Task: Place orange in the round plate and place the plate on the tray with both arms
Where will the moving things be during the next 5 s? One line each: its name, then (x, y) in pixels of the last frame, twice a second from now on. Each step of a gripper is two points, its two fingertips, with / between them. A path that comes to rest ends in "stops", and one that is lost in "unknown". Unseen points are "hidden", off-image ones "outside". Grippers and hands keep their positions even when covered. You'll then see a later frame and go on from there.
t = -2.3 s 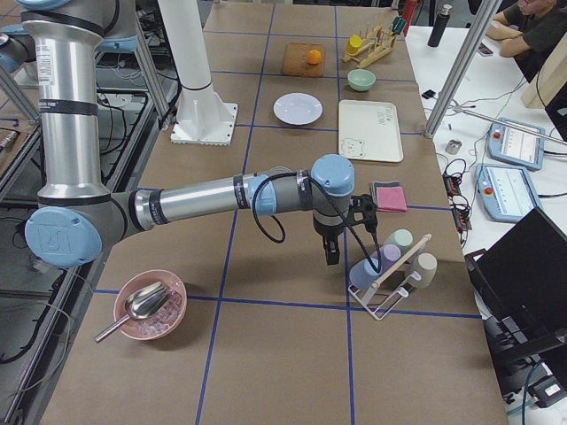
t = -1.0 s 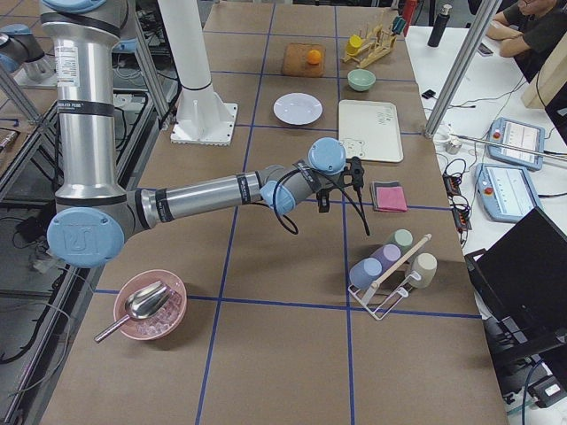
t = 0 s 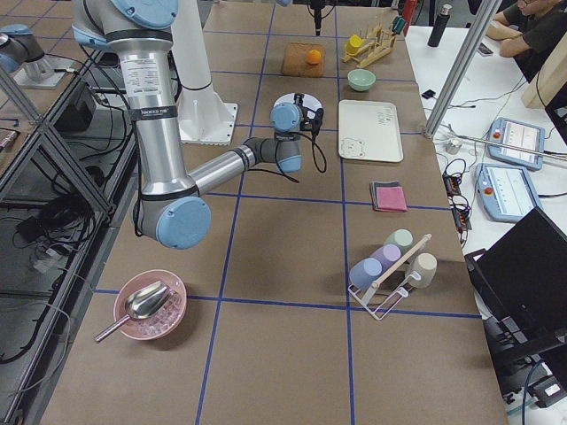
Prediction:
orange: (314, 57) (314, 57) (314, 57) (314, 57) (315, 59) (317, 61) (317, 66) (310, 83) (303, 95) (299, 100) (299, 102)
robot's left gripper: (316, 31)/(316, 39) (315, 43)/(316, 52) (316, 51)/(316, 60) (314, 54)/(315, 63) (313, 55)/(313, 64) (312, 58)/(313, 65) (316, 67)/(319, 73) (311, 84)/(314, 90) (300, 97)/(303, 104) (297, 98)/(299, 107) (297, 92)/(299, 101)
robot's right gripper: (300, 104)/(295, 127) (295, 96)/(290, 118) (293, 95)/(288, 117) (292, 94)/(287, 117) (292, 94)/(287, 117) (294, 94)/(289, 116) (299, 93)/(295, 115) (299, 104)/(295, 125) (293, 108)/(290, 128) stops

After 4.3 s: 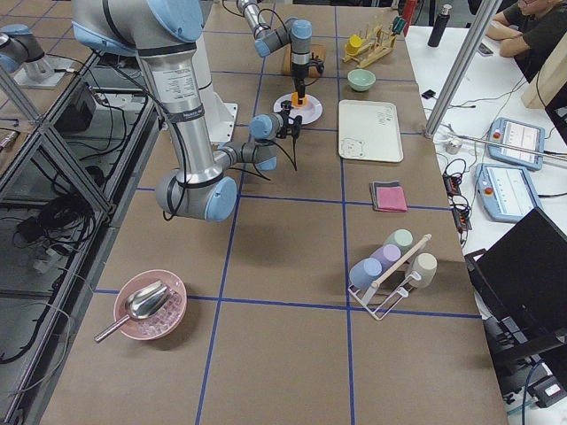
orange: (299, 99) (299, 101) (299, 103) (299, 104) (300, 103) (301, 101) (302, 99) (303, 97) (312, 90) (334, 101) (357, 113)
white round plate: (298, 108) (298, 108) (298, 108) (298, 108) (299, 106) (300, 104) (301, 102) (302, 99) (311, 93) (332, 105) (354, 116)
robot's left gripper: (297, 99)/(299, 107) (297, 95)/(299, 104) (300, 84)/(302, 92) (303, 77)/(305, 85) (303, 76)/(305, 84) (304, 75)/(306, 83) (311, 59)/(311, 65) (313, 50)/(313, 57) (315, 48)/(314, 54) (320, 38)/(318, 46) (323, 35)/(320, 43)
robot's right gripper: (291, 109)/(288, 129) (291, 107)/(288, 127) (291, 108)/(287, 128) (292, 107)/(289, 126) (293, 106)/(290, 125) (294, 106)/(292, 117) (297, 103)/(296, 107) (297, 104)/(296, 105) (306, 95)/(305, 96) (339, 102)/(339, 103) (351, 113)/(350, 114)

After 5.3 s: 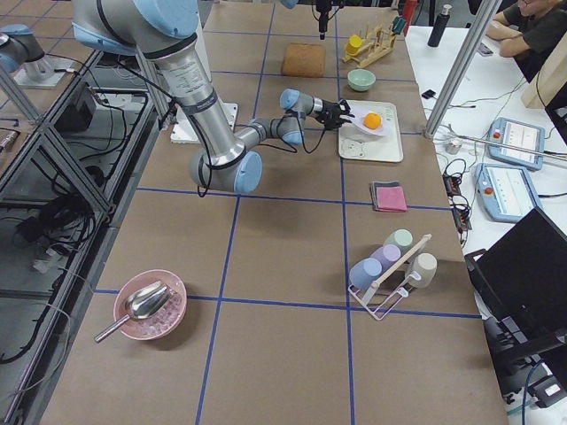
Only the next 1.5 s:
robot's left gripper: (323, 35)/(320, 42) (324, 35)/(321, 42) (328, 25)/(323, 33) (329, 8)/(324, 16)
robot's right gripper: (353, 118)/(351, 121) (346, 111)/(339, 129) (338, 129)/(340, 151) (347, 183)/(355, 206)

